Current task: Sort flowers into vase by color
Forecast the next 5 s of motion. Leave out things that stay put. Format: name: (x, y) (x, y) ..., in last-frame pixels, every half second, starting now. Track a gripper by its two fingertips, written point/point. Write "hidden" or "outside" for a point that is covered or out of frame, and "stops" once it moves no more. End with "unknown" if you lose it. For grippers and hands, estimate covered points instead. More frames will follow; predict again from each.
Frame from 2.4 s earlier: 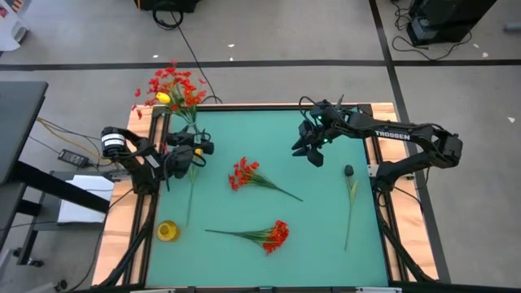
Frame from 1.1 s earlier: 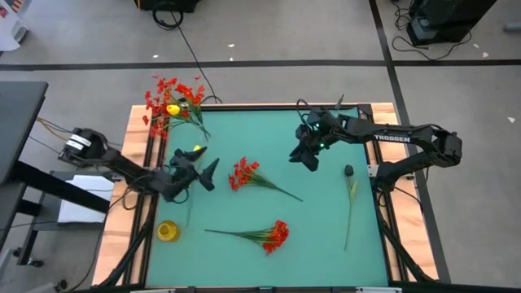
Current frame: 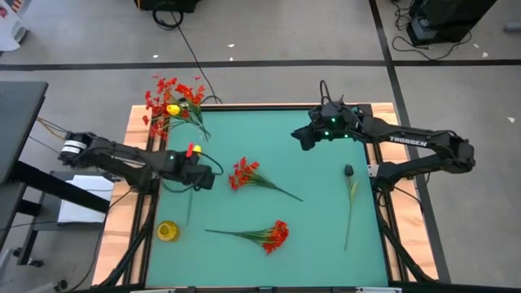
yellow tulip: (193, 179) (193, 179) (197, 180) (216, 173) (222, 130) (197, 89) (197, 92) (199, 96) (206, 106) stops
robot's left gripper: (191, 176)/(202, 179) (190, 169)/(200, 170) (198, 170)/(201, 170) (220, 169)/(220, 170) (232, 113)/(233, 113) (196, 83)/(196, 83) (197, 85)/(197, 85) (196, 88)/(200, 90) (183, 86)/(197, 94) (191, 113)/(199, 124) (200, 161)/(202, 173)
robot's right gripper: (291, 135)/(295, 132) (289, 132)/(293, 129) (293, 123)/(296, 120) (296, 120)/(299, 117) (297, 120)/(300, 118) (296, 115)/(300, 112) (295, 118)/(298, 115) (294, 121)/(297, 117) (291, 127)/(294, 123) (270, 168)/(271, 163) (264, 187)/(265, 180)

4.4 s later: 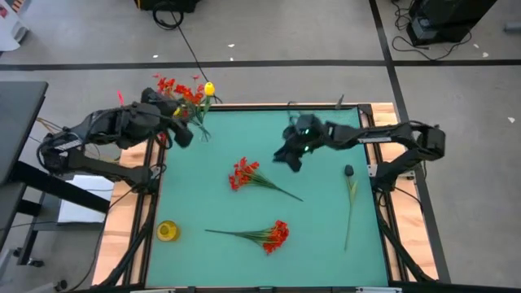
red flower bunch: (255, 178) (255, 178) (256, 177) (257, 174) (254, 175) (253, 173) (252, 171) (252, 170) (252, 166) (251, 163) (246, 170)
robot's left gripper: (185, 102)/(195, 112) (202, 152)/(204, 165) (199, 184)/(200, 196) (199, 188)/(201, 199) (202, 188)/(204, 199) (210, 185)/(212, 196) (227, 175)/(231, 188) (252, 174)/(255, 186) (255, 178)/(257, 191) (259, 171)/(261, 185) (261, 174)/(261, 175)
robot's right gripper: (273, 160)/(274, 155) (263, 185)/(264, 178) (268, 190)/(271, 182) (270, 185)/(270, 185) (264, 187)/(265, 187) (265, 186)/(265, 185) (263, 185)/(263, 184) (262, 189)/(262, 188) (263, 182)/(262, 181) (262, 182)/(261, 181) (259, 180)/(259, 177)

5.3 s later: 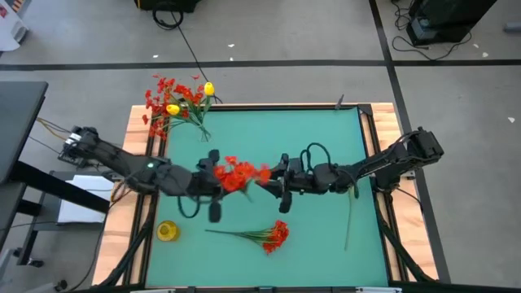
red flower bunch: (241, 177) (198, 194) (154, 214) (150, 217) (149, 218) (149, 218) (158, 222) (168, 217) (178, 220) stops
robot's left gripper: (246, 183)/(246, 184) (198, 205)/(198, 206) (162, 219)/(162, 219) (158, 223)/(158, 223) (157, 223)/(157, 223) (159, 222)/(158, 223) (165, 226)/(165, 226) (168, 218)/(164, 227) (157, 204)/(151, 218) (158, 183)/(156, 193) (168, 173)/(167, 184)
robot's right gripper: (256, 182)/(256, 174) (255, 183)/(256, 176) (256, 184)/(258, 178) (256, 180)/(259, 175) (256, 178)/(259, 173) (256, 179)/(259, 174) (256, 180)/(258, 176) (260, 186)/(265, 181) (272, 195)/(280, 193) (310, 203)/(320, 201) (341, 194)/(352, 193)

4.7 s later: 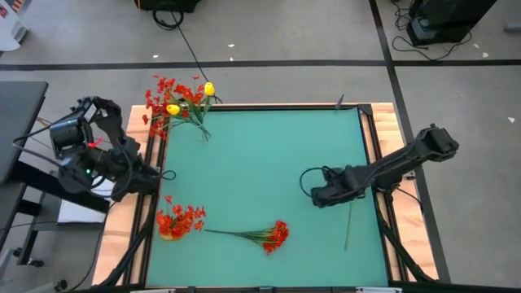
black tulip: (350, 200) (350, 200) (350, 200) (350, 200) (349, 200) (324, 186) (285, 160) (267, 145) (260, 139) stops
robot's left gripper: (160, 177)/(158, 187) (178, 175)/(178, 186) (200, 169)/(200, 181) (200, 171)/(201, 182) (200, 171)/(200, 183) (200, 167)/(201, 179) (206, 157)/(209, 169) (219, 149)/(224, 165) (243, 131)/(249, 147) (258, 132)/(261, 145) (262, 139)/(262, 139)
robot's right gripper: (327, 199)/(337, 198) (348, 196)/(358, 194) (349, 194)/(359, 193) (351, 198)/(359, 199) (349, 198)/(351, 199) (328, 186)/(328, 186) (286, 165)/(286, 165) (264, 150)/(264, 150) (258, 147)/(258, 147) stops

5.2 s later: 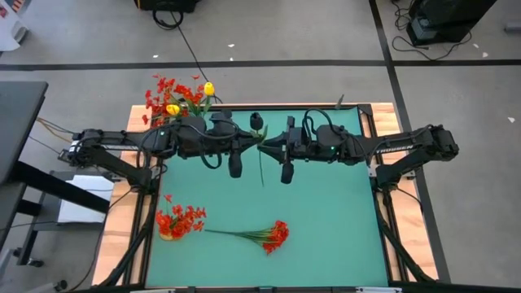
black tulip: (258, 138) (209, 144) (172, 170) (158, 185) (153, 192) (144, 201) (139, 203) (138, 208) (140, 213) (143, 214) (147, 217)
robot's left gripper: (262, 137)/(262, 138) (214, 144)/(214, 144) (177, 169)/(176, 169) (164, 190)/(164, 191) (157, 202)/(156, 202) (150, 208)/(150, 209) (145, 210)/(144, 211) (144, 213)/(144, 213) (147, 220)/(146, 221) (150, 219)/(149, 220) (153, 217)/(149, 220)
robot's right gripper: (258, 147)/(258, 143) (261, 146)/(262, 141) (264, 142)/(266, 139) (270, 147)/(273, 144) (273, 150)/(276, 149) stops

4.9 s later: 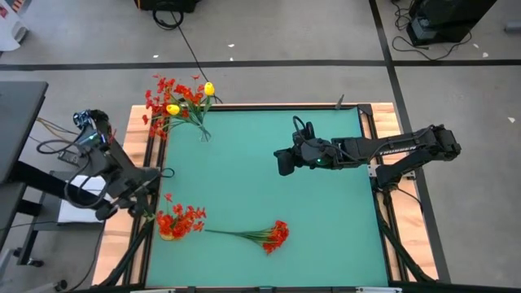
black tulip: (146, 216) (151, 221) (152, 224) (163, 234) (170, 246) stops
red flower bunch: (261, 236) (261, 236) (261, 236) (261, 236) (261, 236) (261, 236) (261, 236) (260, 235) (260, 235) (263, 225) (272, 208)
robot's left gripper: (152, 218)/(150, 220) (157, 213)/(144, 223) (158, 205)/(142, 219) (152, 199)/(135, 214) (148, 177)/(136, 192) (152, 161)/(142, 177) (163, 157)/(158, 175) (183, 150)/(187, 167) (194, 145)/(201, 160) stops
robot's right gripper: (274, 154)/(277, 153) (274, 154)/(277, 153) (275, 157)/(278, 156) (275, 159)/(278, 158) (275, 171)/(277, 170) (255, 210)/(257, 208) (254, 230)/(255, 221) (254, 236)/(252, 223) (256, 239)/(254, 228) (260, 232)/(260, 231) (267, 212)/(267, 211)

